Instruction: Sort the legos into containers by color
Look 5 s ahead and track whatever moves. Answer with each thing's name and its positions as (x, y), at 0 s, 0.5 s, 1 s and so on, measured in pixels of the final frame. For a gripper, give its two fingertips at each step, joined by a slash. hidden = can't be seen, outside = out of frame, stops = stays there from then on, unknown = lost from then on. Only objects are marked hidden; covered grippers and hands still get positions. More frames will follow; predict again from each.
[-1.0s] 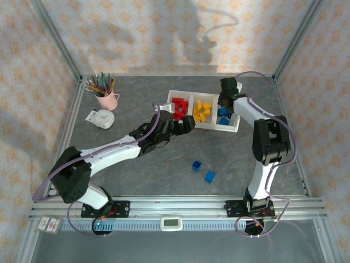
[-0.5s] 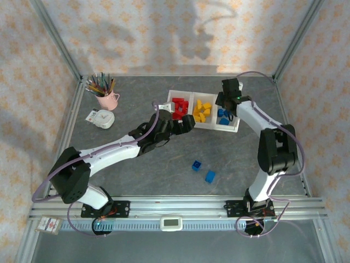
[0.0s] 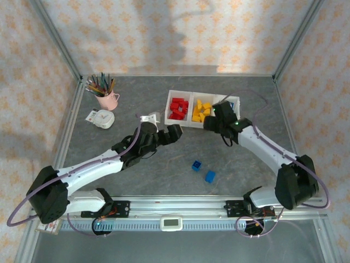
small blue lego brick: (196, 165) (196, 165) (196, 165) (196, 165) hidden hidden (229, 119) hidden hidden (230, 117) (230, 117)
robot's left gripper: (164, 131)/(180, 127) (157, 138)/(172, 132) (157, 138)/(172, 133) (157, 138)/(172, 133) (158, 137)/(173, 131) (174, 128)/(190, 124) (176, 127)/(192, 123) (174, 124)/(190, 121) (165, 136)/(181, 134) (164, 144)/(180, 142) (163, 146)/(179, 144)
robot's right gripper: (208, 123)/(223, 125) (193, 154)/(209, 154) (188, 163)/(201, 164) (191, 163)/(199, 163) (195, 147)/(203, 148) (222, 112)/(230, 115) (221, 107)/(231, 110) (219, 105)/(231, 108) (208, 139)/(223, 141) (204, 168)/(221, 171) (203, 174)/(214, 176)

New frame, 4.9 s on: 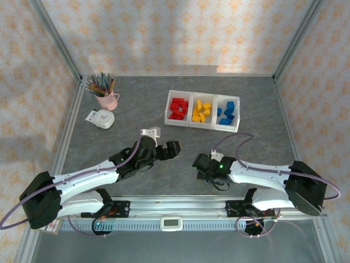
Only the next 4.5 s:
robot's left gripper: (163, 146)/(179, 144) (163, 146)/(178, 144) (164, 141)/(180, 139) (171, 125)/(188, 122) (169, 120)/(185, 116) (167, 118)/(183, 114) (101, 117)/(119, 107) (95, 130)/(114, 124) (96, 125)/(115, 119) (96, 124)/(115, 119)
robot's right gripper: (203, 174)/(215, 177) (203, 173)/(210, 174) (202, 154)/(208, 155) (219, 115)/(224, 117) (223, 104)/(229, 106) (222, 101)/(234, 105) (244, 119)/(262, 129) (249, 122)/(266, 132) (239, 120)/(257, 125) (238, 120)/(256, 125)

